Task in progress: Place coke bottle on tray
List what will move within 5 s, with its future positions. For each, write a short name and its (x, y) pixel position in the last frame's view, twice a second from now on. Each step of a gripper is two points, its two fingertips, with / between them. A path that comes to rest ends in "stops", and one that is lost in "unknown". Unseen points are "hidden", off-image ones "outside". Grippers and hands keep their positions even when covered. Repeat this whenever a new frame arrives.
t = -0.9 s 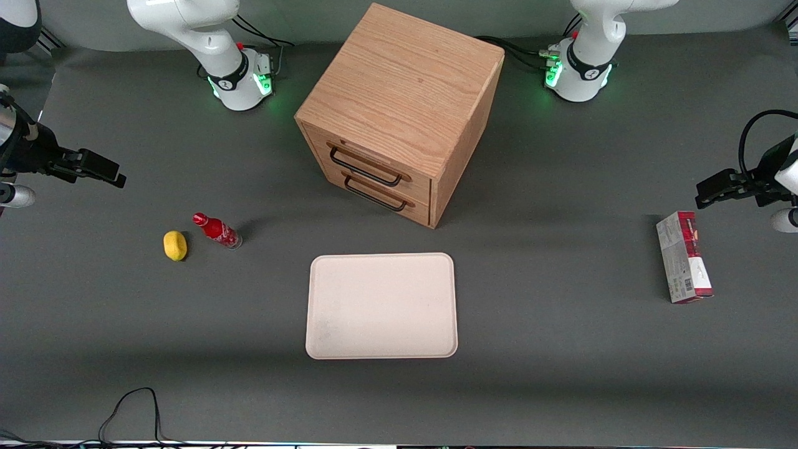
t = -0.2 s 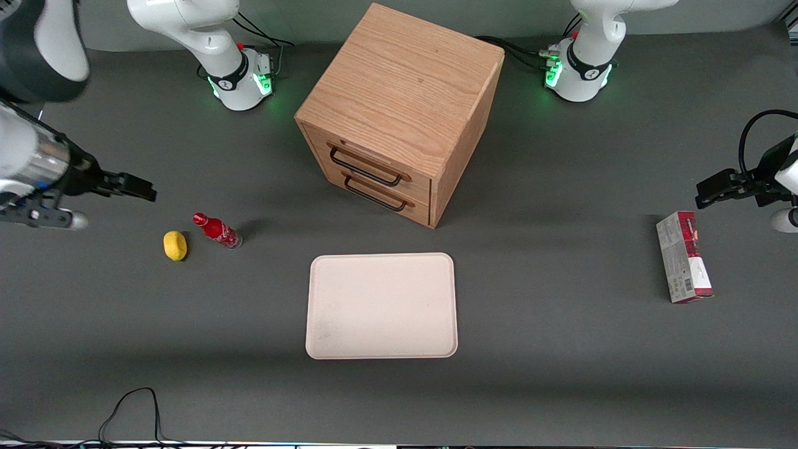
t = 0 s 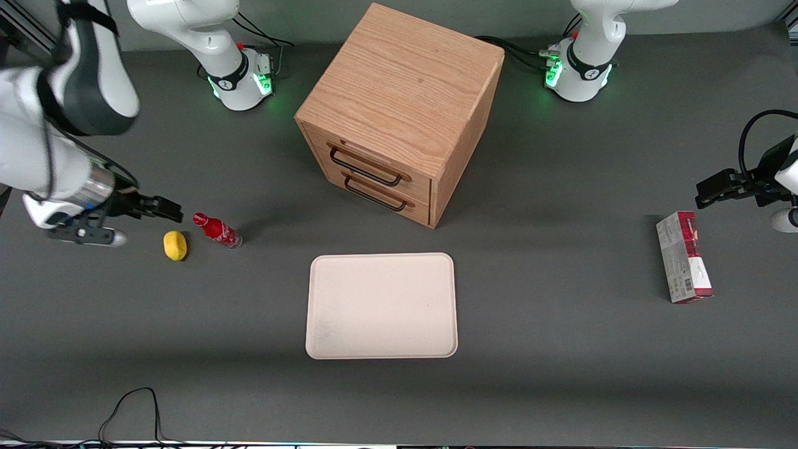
red coke bottle: (219, 232) (219, 232) (219, 232) (219, 232) (202, 235) (170, 244) (223, 268) (276, 292) (309, 317) (318, 325) (319, 327)
gripper: (145, 216)/(182, 219) (184, 221)/(217, 224) (194, 219)/(220, 221) (202, 221)/(213, 221) (180, 223)/(193, 224) (139, 232)/(154, 233) (182, 260)/(198, 260) (252, 279)/(267, 279) (293, 309)/(307, 308) (303, 318)/(316, 317) (293, 326)/(328, 323)

